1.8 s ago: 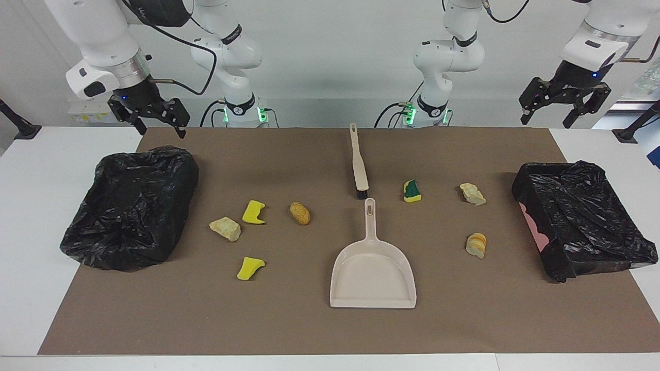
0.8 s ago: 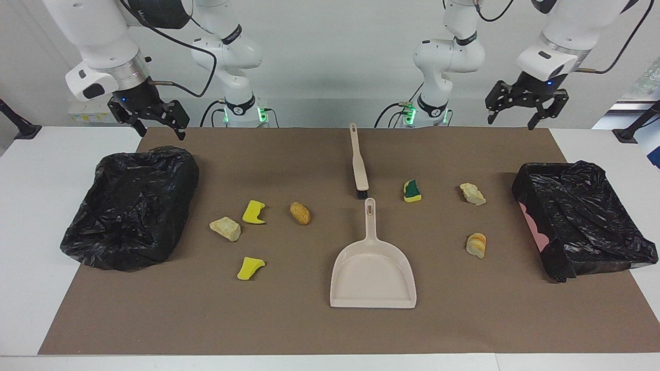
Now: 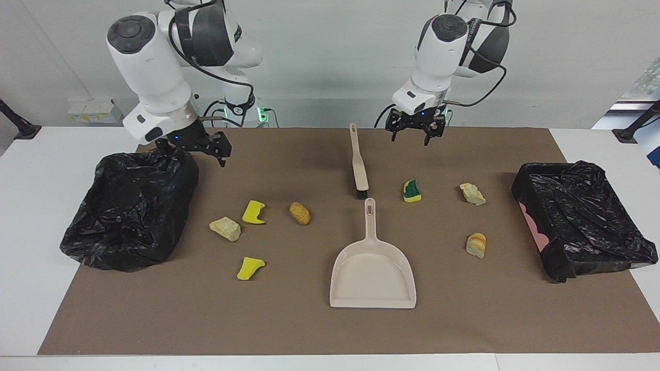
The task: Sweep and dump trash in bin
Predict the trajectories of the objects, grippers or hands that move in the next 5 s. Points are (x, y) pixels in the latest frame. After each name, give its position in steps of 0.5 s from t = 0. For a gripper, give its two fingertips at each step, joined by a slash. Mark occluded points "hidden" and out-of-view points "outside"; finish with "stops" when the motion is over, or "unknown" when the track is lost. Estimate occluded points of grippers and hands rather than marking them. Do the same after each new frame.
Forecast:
beige dustpan: (372, 266) (372, 266) (372, 266) (372, 266) (372, 266) (365, 270) (350, 274) (351, 245) (350, 215) (345, 193) (349, 189)
beige hand brush: (359, 163) (359, 163) hidden hidden hidden (400, 174) (434, 180) (475, 179) (489, 179) (464, 179) (441, 181)
pale ragged bread piece: (472, 194) (472, 194) (472, 194) (472, 194) (472, 194) (472, 194) (472, 194) (472, 194) (470, 193) (456, 192) (432, 193)
robot's left gripper: (394, 140)/(424, 144) (363, 145)/(390, 147) (345, 143)/(369, 146) (344, 142)/(366, 144) (351, 144)/(358, 145) (368, 147)/(375, 147) (421, 157)/(428, 156) (479, 162)/(486, 160) (475, 159)/(482, 157) (447, 159)/(454, 157) (427, 160)/(434, 159)
robot's right gripper: (186, 164)/(222, 164) (250, 196)/(284, 196) (316, 207)/(348, 209) (346, 224)/(377, 226) (357, 224)/(383, 225) (361, 229)/(371, 229) (337, 228)/(348, 227) (320, 205)/(329, 200) (311, 198)/(315, 190) (310, 182)/(312, 174) (316, 183)/(316, 176)

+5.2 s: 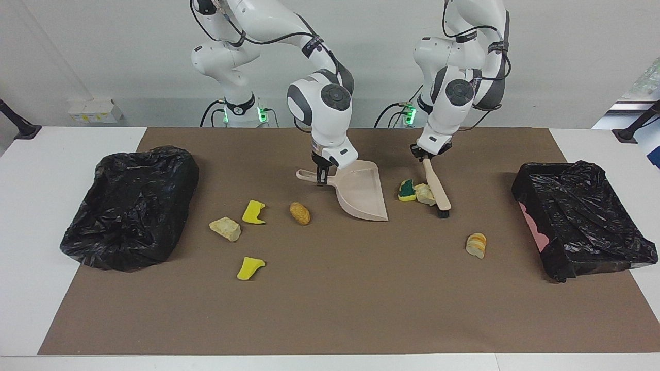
beige dustpan: (355, 189) (360, 191) (359, 194) (358, 194) (354, 193) (351, 191) (350, 190) (348, 190) (346, 193) (338, 194) (309, 189)
beige hand brush: (434, 182) (401, 179) (383, 181) (440, 206) (500, 231) (492, 226) (437, 210) (393, 194) (381, 184) (386, 178) (383, 165)
green and yellow sponge piece: (407, 191) (373, 176) (361, 179) (360, 179) (356, 179) (354, 175) (353, 174) (352, 175) (350, 178) (343, 179) (317, 173)
pale ragged bread piece: (425, 194) (389, 186) (365, 192) (365, 192) (362, 191) (359, 188) (358, 188) (356, 188) (354, 189) (348, 190) (321, 185)
bread piece with orange crust: (475, 245) (475, 245) (475, 245) (475, 245) (475, 245) (465, 242) (415, 225) (379, 210) (360, 206) (350, 207) (324, 202)
robot's left gripper: (420, 161)/(427, 160) (395, 156)/(402, 157) (379, 157)/(386, 158) (430, 183)/(437, 184) (494, 205)/(503, 206) (495, 198)/(503, 200) (447, 187)/(454, 190) (397, 169)/(404, 172) (380, 159)/(387, 162) (383, 150)/(390, 152) (379, 140)/(386, 140)
robot's right gripper: (320, 186)/(321, 178) (324, 190)/(325, 183) (324, 190)/(325, 182) (323, 189)/(324, 182) (318, 187)/(319, 180) (317, 184)/(318, 176) (316, 182)/(317, 174) (314, 182)/(315, 175) (312, 184)/(314, 176) (304, 185)/(306, 178) (272, 185)/(274, 176)

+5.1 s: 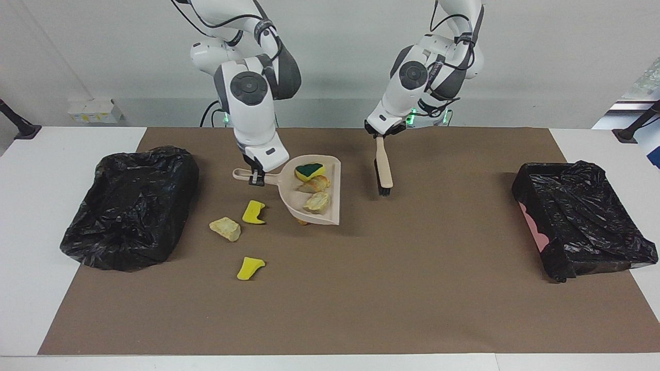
beige dustpan: (301, 188) (240, 189) (180, 191) (110, 185) (82, 173) (82, 162) (66, 158) (95, 166) (156, 182) (221, 198) (282, 212)
beige hand brush: (382, 162) (367, 149) stops
green and yellow sponge piece: (309, 171) (253, 171) (194, 173) (131, 165) (109, 157) (119, 152) (136, 169) hidden hidden (136, 171) (136, 171)
pale ragged bread piece: (313, 183) (257, 185) (198, 187) (134, 181) (116, 175) (154, 173) (160, 177) hidden hidden (160, 177) (160, 177)
bread piece with orange crust: (317, 201) (258, 203) (197, 206) (131, 201) (110, 195) (140, 191) (128, 185) hidden hidden (131, 190) (131, 190)
robot's left gripper: (374, 137)/(381, 137) (358, 128)/(364, 128) (358, 129)/(366, 129) (355, 133)/(375, 133) (375, 151)/(401, 154) (422, 148)/(454, 151) (478, 129)/(515, 133) (500, 124)/(538, 127) (513, 126)/(551, 128) stops
robot's right gripper: (261, 185)/(263, 176) (198, 190)/(201, 180) (128, 185)/(133, 175) (56, 170)/(62, 160) (19, 154)/(25, 144) (31, 139)/(37, 129) (4, 125)/(10, 115) (31, 137)/(38, 128) (102, 162)/(108, 154) (180, 183)/(187, 175) (246, 181)/(255, 176)

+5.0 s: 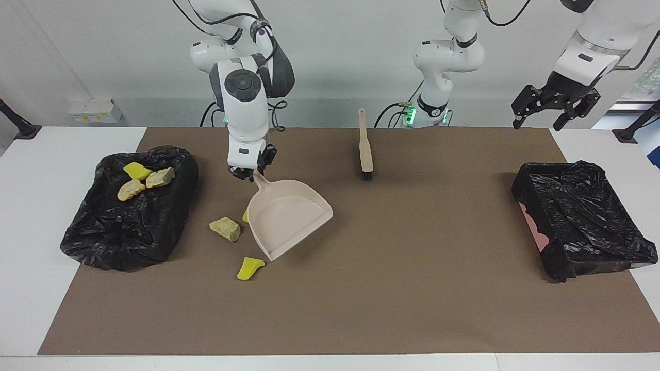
beige dustpan: (286, 213) (315, 221) (346, 236) (358, 243) (366, 247) stops
beige hand brush: (365, 146) (365, 146) (365, 146) hidden hidden (365, 146) (365, 146) (365, 146) (365, 145) (359, 142) (328, 143)
robot's left gripper: (518, 126)/(556, 128) (518, 126)/(556, 128) (518, 126)/(556, 128) (516, 126)/(554, 128) (511, 128)/(550, 130) (470, 153)/(508, 159) (414, 179)/(448, 186) (366, 200)/(396, 206) (354, 200)/(382, 204) (359, 205)/(377, 208) (366, 209)/(376, 211)
robot's right gripper: (249, 181)/(257, 175) (296, 183)/(306, 180) (337, 196)/(346, 196) (361, 209)/(372, 209) (353, 187)/(381, 187) (358, 151)/(384, 152) (348, 131)/(371, 133) (352, 128)/(368, 128) (356, 129)/(365, 128) (358, 123)/(364, 123) (328, 117)/(335, 117)

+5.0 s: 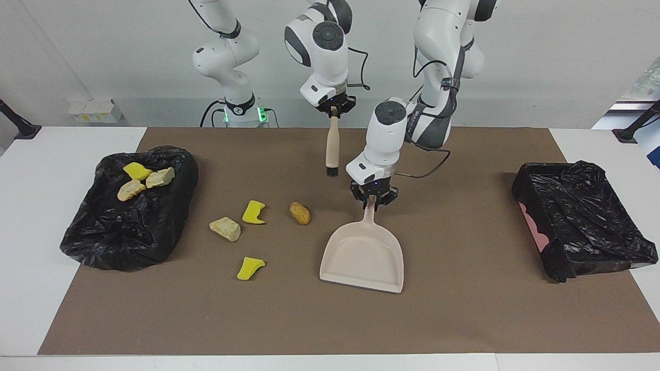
beige dustpan: (363, 251) (376, 253) (388, 238) (385, 227) (375, 217) (374, 216) (374, 216) (374, 216) (378, 215) (382, 208) (384, 198)
beige hand brush: (333, 140) (283, 168) (227, 187) (217, 199) (239, 208) (293, 201) (335, 194) (339, 196) (316, 194) (314, 182) (330, 174)
pale bread chunk: (225, 229) (225, 229) (225, 229) (230, 231) (241, 236) (299, 228) (347, 221) (362, 221) (363, 219) (367, 211) (367, 202)
yellow L-shaped sponge piece: (254, 212) (254, 212) (254, 212) (254, 212) (254, 212) (306, 198) (336, 186) (338, 181) (332, 186) (333, 184) (339, 182)
golden brown oval nugget: (299, 213) (299, 213) (299, 213) (299, 213) (299, 213) (318, 211) (352, 201) (358, 201) (362, 199) (367, 192) (367, 182)
robot's left gripper: (365, 208)/(374, 210) (393, 208)/(402, 212) (424, 201)/(430, 208) (419, 196)/(424, 204) (407, 189)/(412, 196) (407, 189)/(412, 196) (407, 189)/(412, 196) (407, 190)/(412, 196) (409, 191)/(413, 197) (420, 188)/(424, 195) (414, 175)/(417, 182)
robot's right gripper: (332, 117)/(339, 117) (289, 141)/(296, 143) (227, 160)/(235, 162) (211, 169)/(219, 170) (233, 181)/(240, 181) (284, 176)/(291, 175) (324, 170)/(331, 169) (335, 169)/(342, 167) (308, 171)/(315, 169) (304, 155)/(311, 154) (321, 149)/(328, 149)

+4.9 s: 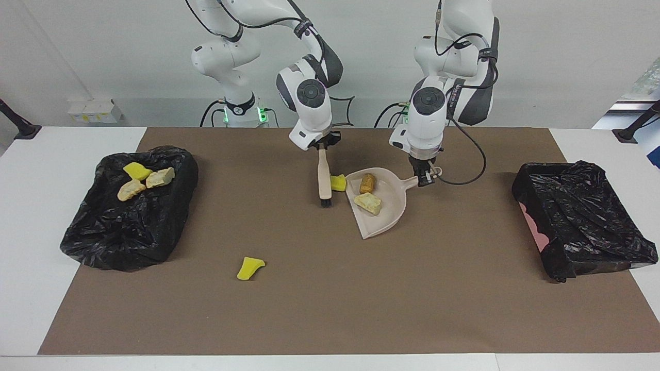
beige hand brush: (324, 173) (350, 177) (353, 177) (312, 198) (248, 217) (223, 235) (252, 243) (299, 228) (339, 207) (363, 197) (345, 196)
pale bread chunk: (367, 203) (366, 198) (373, 208) (374, 211) (374, 211) (374, 211) (374, 211) (374, 211) (378, 211) (391, 210) (394, 213)
yellow L-shaped sponge piece: (336, 182) (348, 181) (344, 196) (344, 200) (344, 201) (344, 201) (344, 201) (344, 201) (350, 200) (370, 196) (373, 198)
yellow curved sponge piece: (250, 268) (250, 268) (250, 268) (250, 268) (250, 268) (253, 267) (274, 260) (320, 243) (361, 225) (383, 217) (380, 218)
golden brown oval nugget: (367, 183) (366, 179) (369, 189) (369, 191) (369, 192) (369, 192) (369, 192) (369, 192) (372, 192) (384, 192) (388, 194)
robot's right gripper: (319, 149)/(325, 148) (344, 152)/(351, 151) (351, 149)/(359, 147) (318, 165)/(325, 165) (248, 185)/(256, 186) (202, 210)/(211, 209) (236, 215)/(243, 213) (278, 204)/(285, 201) (326, 183)/(332, 180) (353, 170)/(360, 167) (332, 175)/(339, 172)

